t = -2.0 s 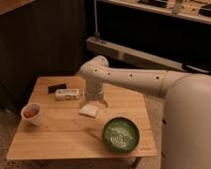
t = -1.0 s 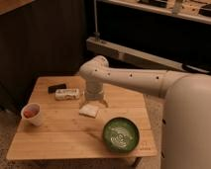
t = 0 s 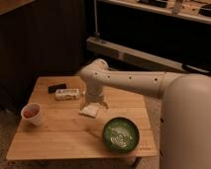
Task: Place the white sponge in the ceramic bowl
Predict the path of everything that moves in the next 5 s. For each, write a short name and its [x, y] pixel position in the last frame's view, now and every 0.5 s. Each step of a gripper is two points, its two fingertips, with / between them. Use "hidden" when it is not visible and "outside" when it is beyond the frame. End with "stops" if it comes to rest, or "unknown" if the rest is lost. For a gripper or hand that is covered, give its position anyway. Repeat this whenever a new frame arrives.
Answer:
robot's right gripper: [104, 108]/[81, 110] [104, 109]/[82, 111] [104, 110]/[82, 112] [104, 111]/[83, 112] [105, 111]/[83, 113] [106, 112]/[84, 113] [106, 112]/[85, 113] [107, 112]/[86, 112] [108, 112]/[87, 112] stops

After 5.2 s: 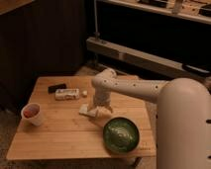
robot's right gripper: [109, 111]/[88, 111] [103, 104]/[84, 111] [97, 101]/[81, 113] [91, 100]/[76, 113] [88, 100]/[74, 114] [89, 101]/[74, 114] [89, 102]/[75, 114] [87, 103]/[79, 110] [92, 103]/[78, 115] stops

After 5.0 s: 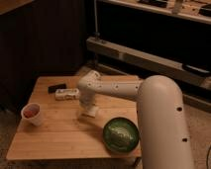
white sponge: [89, 111] [89, 111] [85, 113] [87, 115] [89, 116] [93, 120] [96, 122] [99, 124] [103, 125] [108, 127] [112, 128]
robot's right gripper: [92, 103]/[78, 116] [91, 105]/[79, 116] [87, 105]/[84, 109] [88, 109]/[87, 110] [92, 109]/[90, 111] [94, 114]/[93, 115] [98, 116]/[97, 117] [100, 118]/[99, 119] [106, 119]/[104, 120] [112, 120]/[108, 123] [119, 118]/[105, 128]

